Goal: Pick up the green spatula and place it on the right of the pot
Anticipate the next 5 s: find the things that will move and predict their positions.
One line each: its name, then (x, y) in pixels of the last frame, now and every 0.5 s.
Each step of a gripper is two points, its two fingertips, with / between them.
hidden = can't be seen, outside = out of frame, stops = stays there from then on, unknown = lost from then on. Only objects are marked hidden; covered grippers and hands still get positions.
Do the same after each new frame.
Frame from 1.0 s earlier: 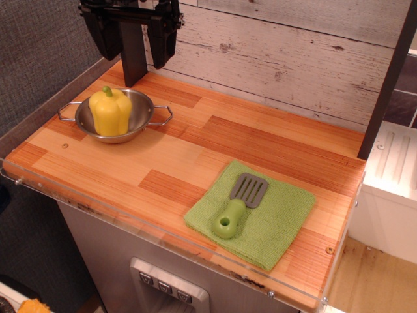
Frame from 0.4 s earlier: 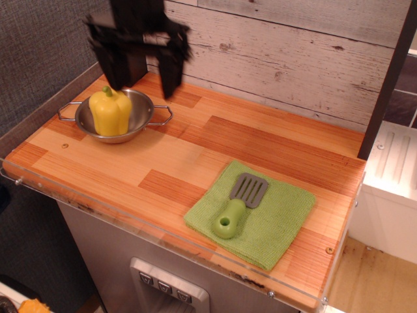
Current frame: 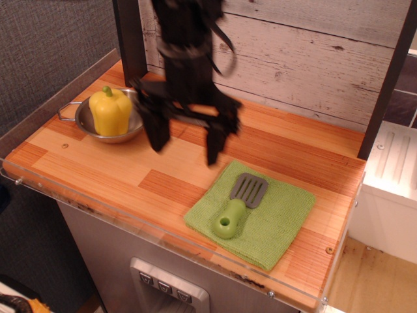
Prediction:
green-handled spatula: (239, 205) (239, 205) (239, 205) (234, 205) (214, 157) (199, 112) (220, 119) (224, 119) stops
green cloth: (250, 213) (250, 213) (250, 213) (249, 213) (242, 207) stops
black robot gripper: (158, 151)/(212, 164) (188, 207)/(240, 228) (195, 221)/(246, 245) (203, 224)/(233, 238) (186, 177)/(212, 185) (172, 132)/(196, 139) (193, 138)/(213, 146) (190, 132)/(218, 145) (190, 125)/(228, 141) (156, 70)/(198, 81) (130, 82)/(175, 93)

